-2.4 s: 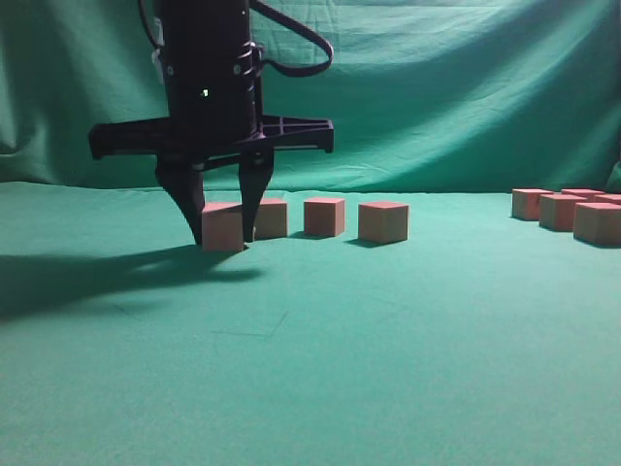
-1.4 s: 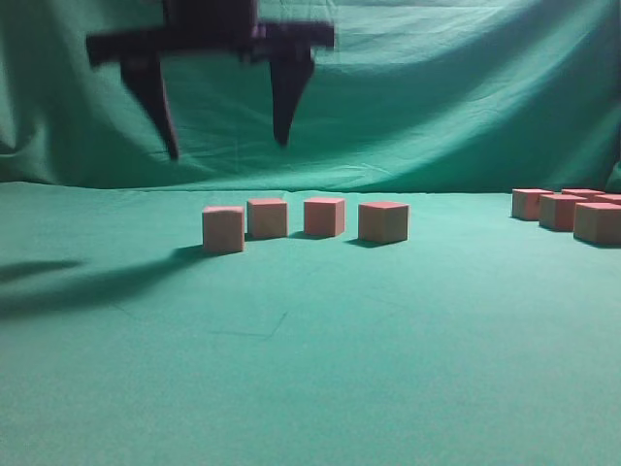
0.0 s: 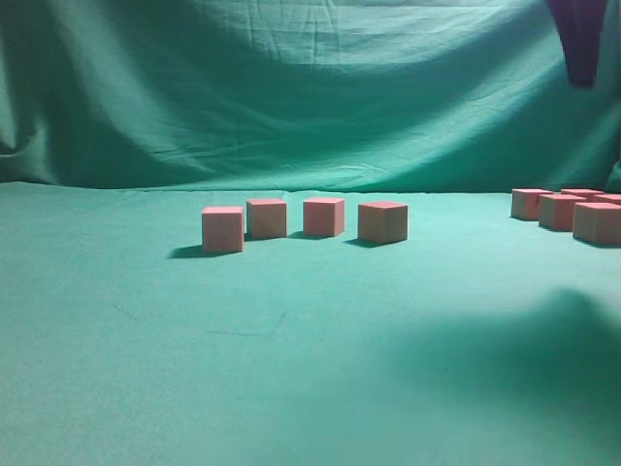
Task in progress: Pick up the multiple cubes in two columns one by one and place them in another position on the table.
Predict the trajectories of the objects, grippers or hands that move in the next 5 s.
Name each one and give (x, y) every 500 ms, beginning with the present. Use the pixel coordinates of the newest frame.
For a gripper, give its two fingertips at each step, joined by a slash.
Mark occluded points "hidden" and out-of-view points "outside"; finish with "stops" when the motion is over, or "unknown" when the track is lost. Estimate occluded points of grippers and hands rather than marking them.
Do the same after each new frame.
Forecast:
pink cube: (599, 223) (599, 223) (599, 223) (563, 188) (481, 108) (399, 29) (302, 64) (249, 166) (250, 223) (244, 236) (243, 240)
black robot gripper: (581, 85)/(619, 80) (571, 159)/(619, 153) (553, 224)/(619, 217) (512, 201)/(586, 195) (440, 118)/(506, 112) (368, 35)/(426, 30) (269, 83)/(327, 75) (218, 191)/(271, 181) (225, 246)/(273, 232) (219, 260)/(270, 245) (207, 257)/(283, 236)

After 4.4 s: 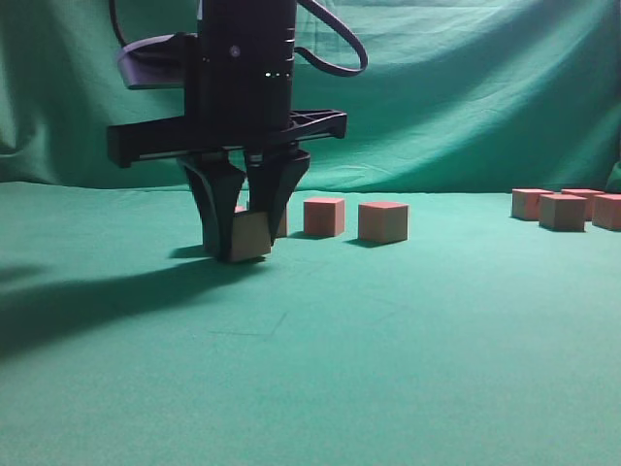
pink cube: hidden hidden hidden hidden hidden hidden hidden hidden hidden (506, 0) (365, 78)
black robot gripper: (220, 259)/(269, 245) (208, 265)/(280, 244) (200, 175)/(314, 156) outside outside outside outside (619, 237)/(619, 231) outside (482, 14)/(539, 10) (347, 101)/(397, 99)

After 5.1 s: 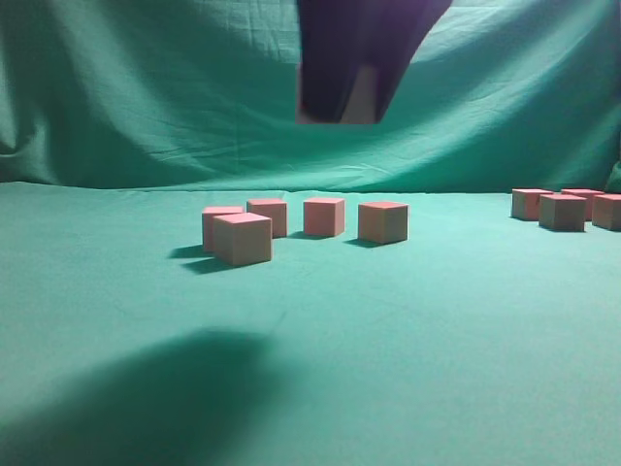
pink cube: (337, 93) (322, 158) (307, 224) (309, 241) (309, 244) stops
black robot gripper: (320, 118)/(369, 116) (308, 184)/(350, 176) (296, 250)/(331, 235) (301, 269)/(334, 250) (300, 272)/(337, 251) (298, 276)/(340, 252) (285, 209)/(355, 185) outside outside outside outside

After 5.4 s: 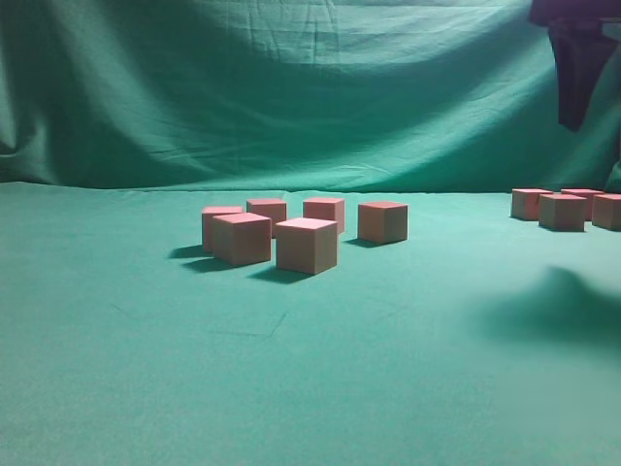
pink cube: (562, 212) (562, 212) (562, 212) (562, 212) (562, 212) (562, 212) (556, 211) (555, 128) (531, 55) (463, 76) (394, 97)
black robot gripper: (572, 130)/(619, 124) (541, 156)/(603, 152) (511, 182)/(585, 180) (508, 193)/(586, 191) (514, 200)/(593, 196) (517, 209)/(595, 206) (523, 221)/(578, 217) (532, 139)/(577, 133) (505, 68)/(557, 60) (432, 91)/(491, 83) (359, 115)/(425, 105)

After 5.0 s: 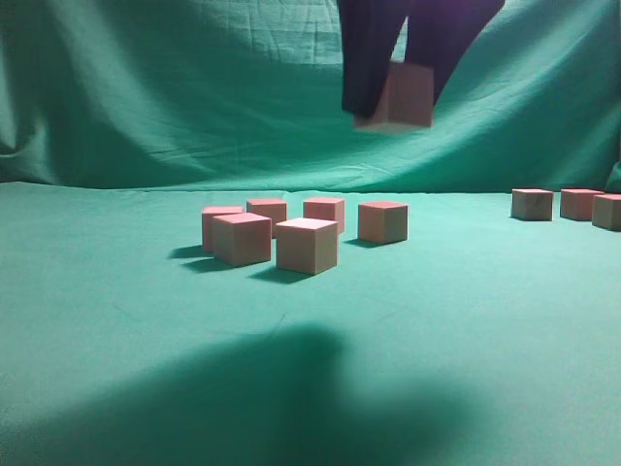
pink cube: (394, 97) (377, 168) (368, 206) (361, 236) (361, 248) (365, 251) (366, 258) stops
black robot gripper: (359, 115)/(425, 105) (344, 187)/(403, 176) (336, 227)/(395, 214) (330, 257)/(389, 243) (331, 269)/(389, 255) (335, 273)/(392, 258) (330, 279)/(397, 263) (301, 236)/(418, 217) outside outside outside

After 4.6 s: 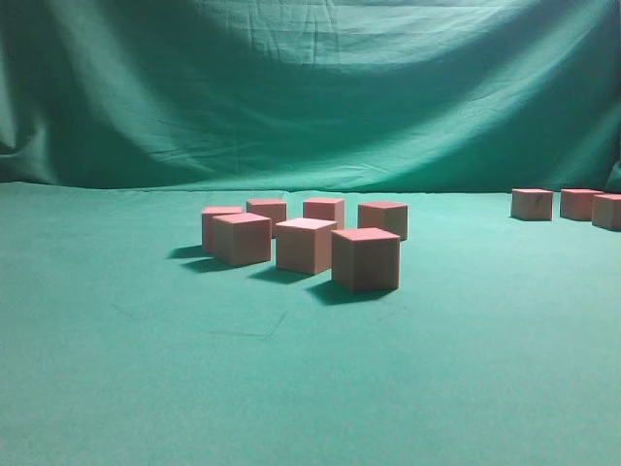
pink cube: (612, 212) (612, 212) (612, 212) (612, 212) (616, 197) (616, 116) (593, 74) (569, 33) (500, 59) (399, 167) (375, 234)
black robot gripper: outside (600, 139)/(619, 136) (580, 181)/(619, 178) (574, 218)/(619, 215) (599, 210)/(619, 205) (602, 126)/(619, 121) (571, 84)/(609, 80) (540, 42)/(600, 38) (465, 76)/(539, 68) (367, 195)/(436, 177) (348, 261)/(404, 238)

